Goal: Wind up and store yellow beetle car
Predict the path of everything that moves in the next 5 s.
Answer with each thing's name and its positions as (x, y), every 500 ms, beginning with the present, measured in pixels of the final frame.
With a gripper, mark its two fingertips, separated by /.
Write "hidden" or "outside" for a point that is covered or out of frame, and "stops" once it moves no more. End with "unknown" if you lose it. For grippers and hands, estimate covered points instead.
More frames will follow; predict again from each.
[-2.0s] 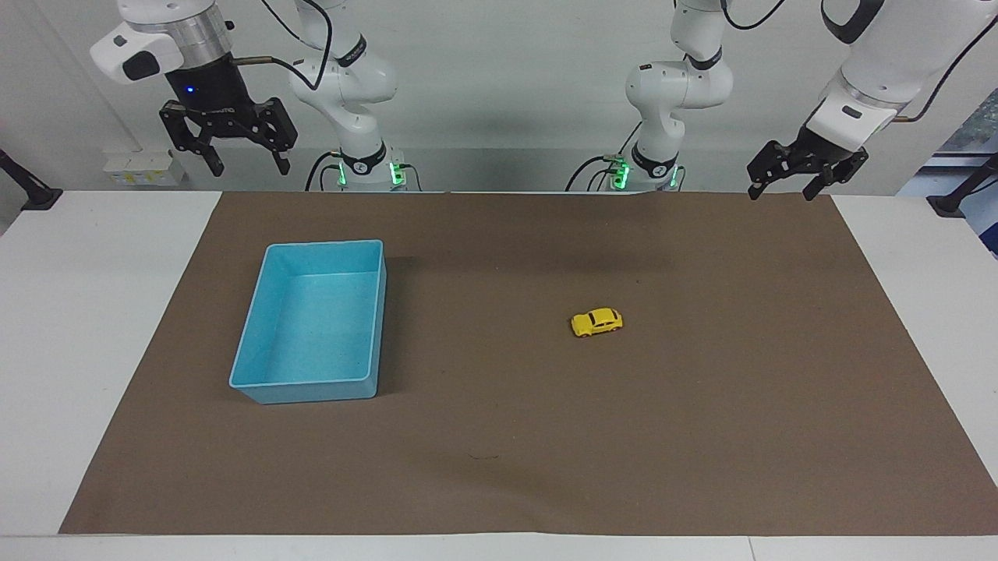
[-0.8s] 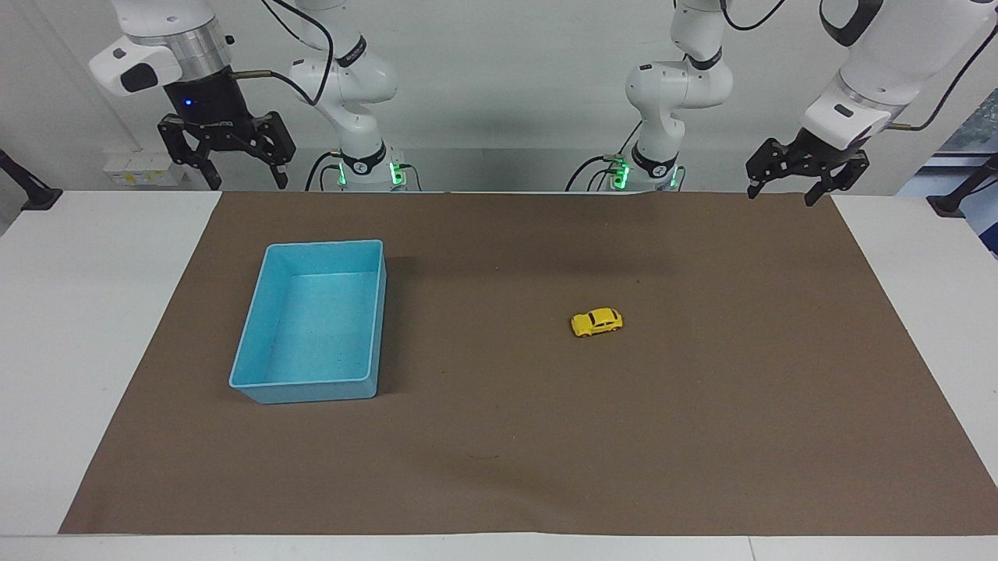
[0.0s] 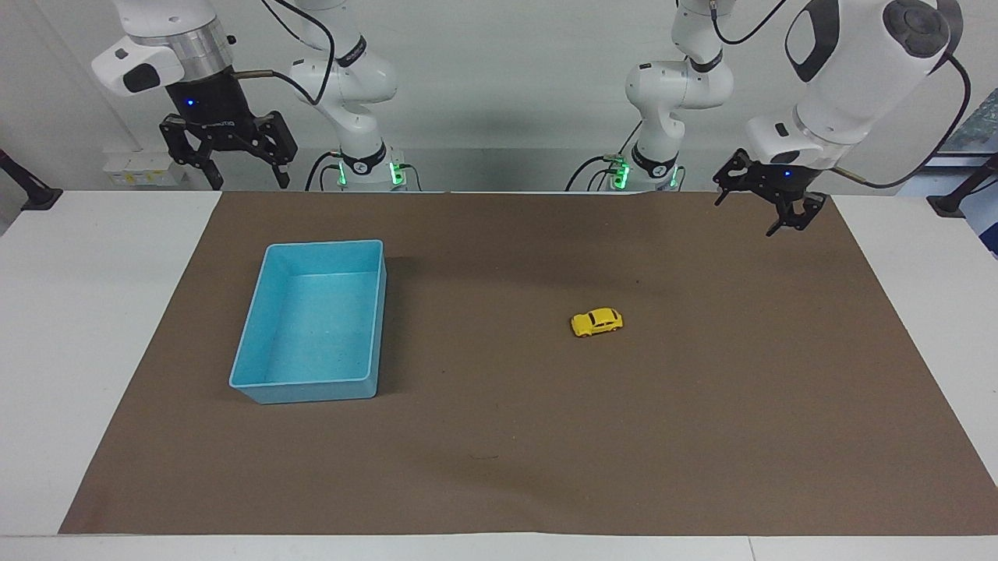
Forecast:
yellow toy beetle car: (597, 323) (597, 323) (597, 323) (597, 323) (597, 322) (597, 321) (598, 321) (623, 321) (644, 322) (613, 314) (602, 311)
robot's left gripper: (716, 213)/(761, 243) (687, 258)/(717, 296) (629, 294)/(647, 332) (594, 304)/(606, 338) (593, 307)/(606, 338) (586, 309)/(597, 333) (591, 314)/(598, 329) (610, 316)/(615, 331) (642, 315)/(647, 331) (609, 308)/(613, 324) (591, 304)/(595, 320)

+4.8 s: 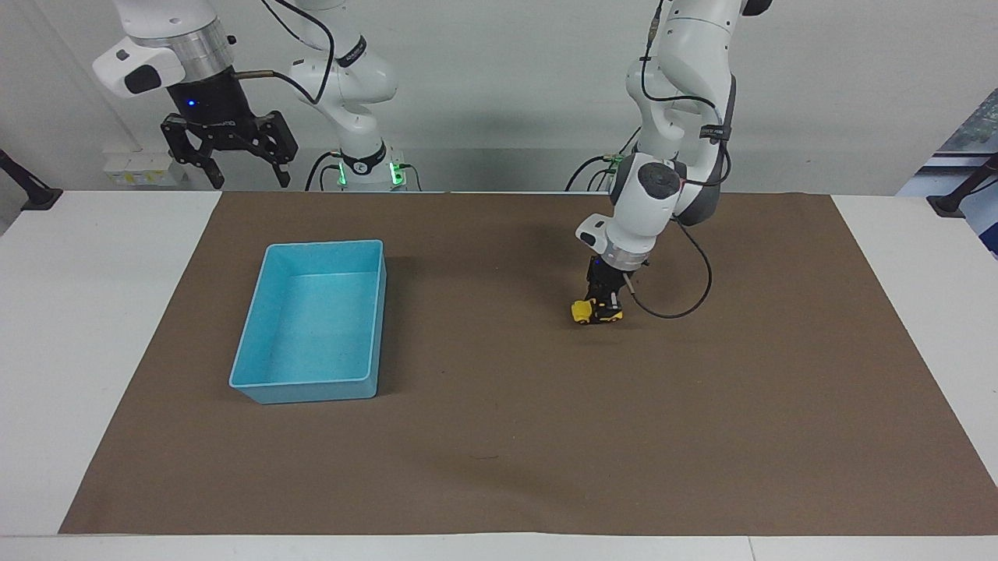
yellow toy beetle car: (597, 310) (612, 312) (632, 314) (652, 315) (604, 315) (464, 317) (414, 318) stops
robot's left gripper: (590, 304)/(595, 320) (599, 306)/(603, 322) (630, 307)/(634, 322) (651, 307)/(656, 324) (658, 293)/(677, 328) (691, 303)/(737, 327) (731, 292)/(783, 296) (749, 244)/(803, 247) (747, 236)/(801, 239) (750, 229)/(804, 231) (751, 229)/(805, 231)
robot's right gripper: (222, 184)/(283, 184) (222, 184)/(283, 184) (220, 184)/(282, 184) (214, 184)/(275, 184) (224, 181)/(285, 180) (259, 183)/(319, 170) (313, 181)/(360, 152) (369, 214)/(388, 176) (394, 259)/(402, 221) (408, 298)/(412, 262) (413, 321)/(416, 286)

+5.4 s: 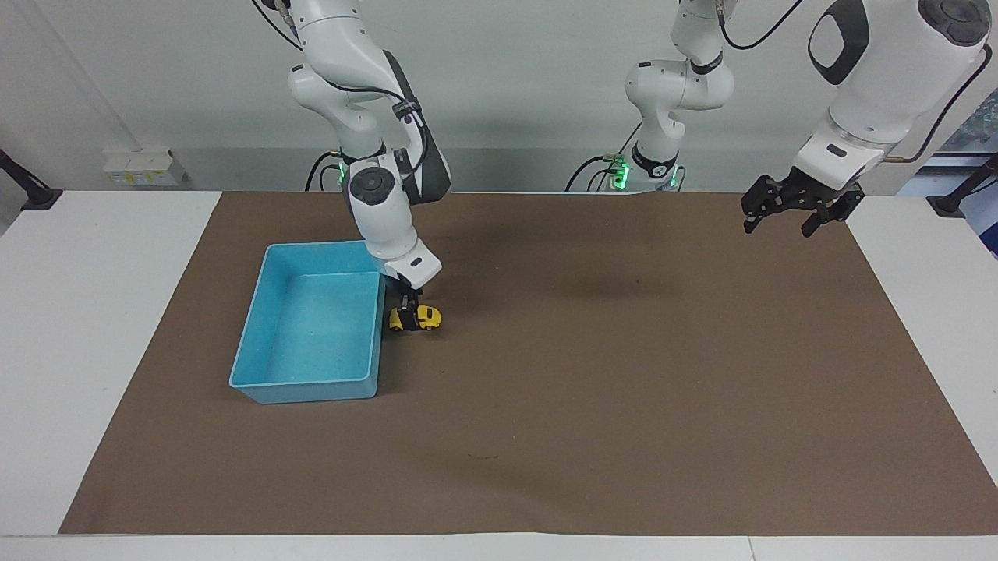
yellow toy beetle car: (415, 318) (415, 318) (426, 302) (387, 285) (337, 287) (319, 301) (327, 314) stops
robot's right gripper: (415, 329)/(417, 296) (427, 320)/(427, 306) (436, 311)/(436, 296) (398, 283)/(399, 267) (324, 288)/(325, 271) (323, 305)/(324, 290) (331, 318)/(331, 303) (333, 324)/(333, 301) (319, 312)/(326, 274) (301, 294)/(319, 254) (300, 284)/(325, 244)

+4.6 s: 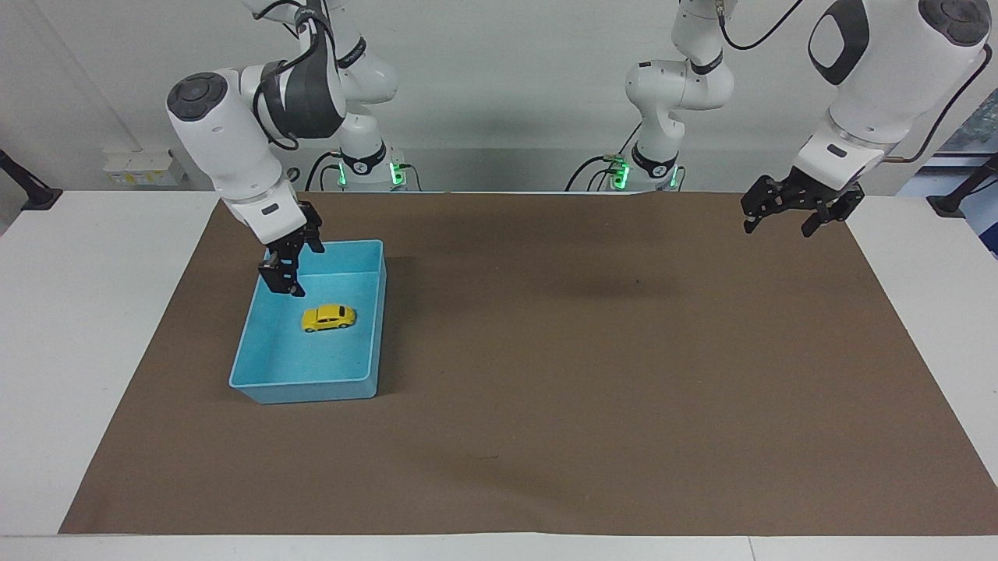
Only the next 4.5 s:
robot's right gripper: (300, 294)/(318, 254) (296, 279)/(322, 240) (234, 236)/(285, 204) (246, 195)/(305, 187) (220, 171)/(280, 174) (216, 169)/(277, 172) (215, 171)/(276, 174) (223, 179)/(283, 180) stops

